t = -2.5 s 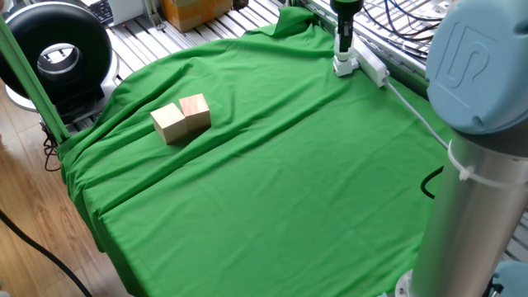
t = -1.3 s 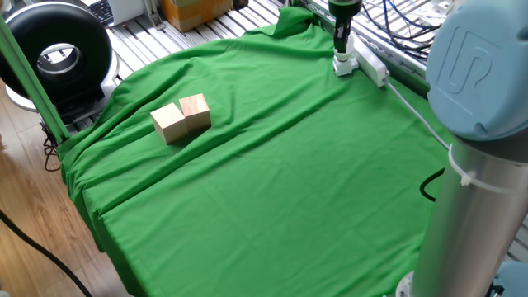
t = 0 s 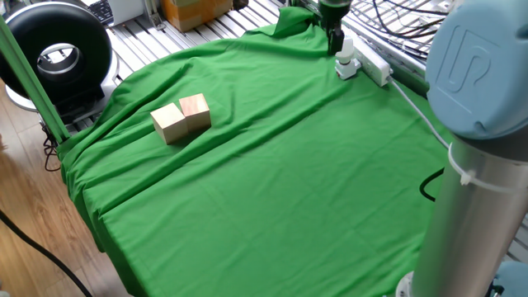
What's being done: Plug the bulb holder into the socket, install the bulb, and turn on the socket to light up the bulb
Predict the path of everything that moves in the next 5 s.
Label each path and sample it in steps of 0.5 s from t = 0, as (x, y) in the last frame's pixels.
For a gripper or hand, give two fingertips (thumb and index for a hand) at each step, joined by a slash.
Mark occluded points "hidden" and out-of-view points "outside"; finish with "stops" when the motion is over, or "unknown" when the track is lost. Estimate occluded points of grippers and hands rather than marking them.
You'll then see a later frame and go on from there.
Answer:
gripper: (329, 56)/(324, 31) (319, 62)/(318, 60) (327, 73)/(327, 73) (332, 74)/(332, 74) (332, 75)/(332, 74) (338, 68)/(338, 67) (345, 62)/(344, 62) (340, 61)/(339, 61) (323, 73)/(323, 73) (329, 78)/(329, 77) (338, 77)/(338, 77)

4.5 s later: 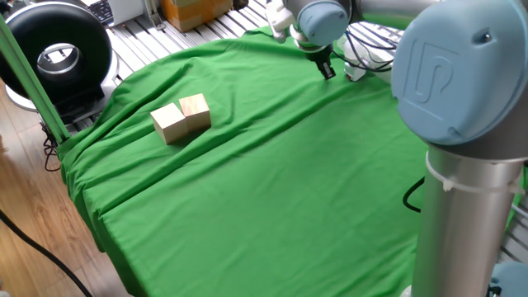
white light bulb: (352, 50) (354, 48) (355, 47) (358, 44) (360, 43) stops
gripper: (327, 78)/(327, 78) (337, 76)/(337, 76) (347, 75)/(347, 75) (352, 71)/(352, 71) (356, 67)/(355, 67) stops

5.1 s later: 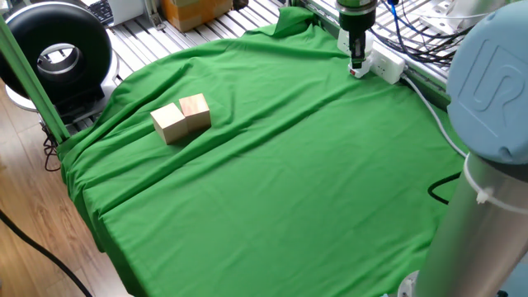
gripper: (355, 68)/(355, 68) (355, 66)/(355, 66) (353, 69)/(353, 69) (346, 73)/(346, 73) (343, 75)/(343, 74) (342, 75)/(342, 75) (343, 74)/(343, 74) (344, 73)/(344, 73) (345, 71)/(345, 71) (354, 66)/(354, 66) (366, 65)/(366, 65)

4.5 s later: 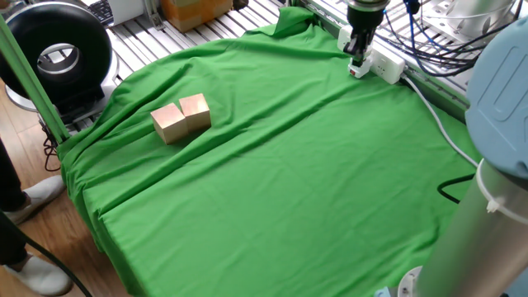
gripper: (356, 65)/(356, 65) (369, 66)/(369, 66) (370, 64)/(370, 63) (379, 59)/(379, 59) (386, 55)/(387, 55) (385, 56)/(395, 39) (381, 53)/(395, 29) (381, 47)/(394, 26) (379, 45)/(394, 25) stops

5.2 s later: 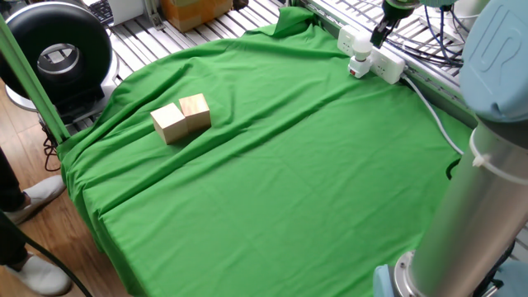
gripper: (376, 47)/(391, 29) (375, 48)/(390, 30) (373, 49)/(388, 31) (369, 47)/(383, 29) (368, 49)/(381, 32) stops

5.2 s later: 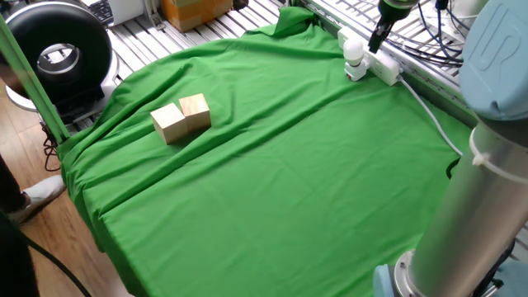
human hand: outside (101, 51)/(143, 43) (128, 54)/(161, 46) (125, 67)/(160, 58) (132, 99)/(165, 89) (136, 112)/(163, 106) (117, 121)/(144, 118) (107, 124)/(135, 122) (106, 119)/(133, 118) stops
gripper: (371, 52)/(383, 35) (370, 51)/(381, 35) (377, 53)/(388, 37) (388, 55)/(398, 37) (388, 55)/(398, 39) (384, 56)/(395, 41) (377, 56)/(390, 43) (374, 55)/(387, 44) (372, 56)/(385, 46) (369, 57)/(383, 47) (367, 57)/(380, 48)

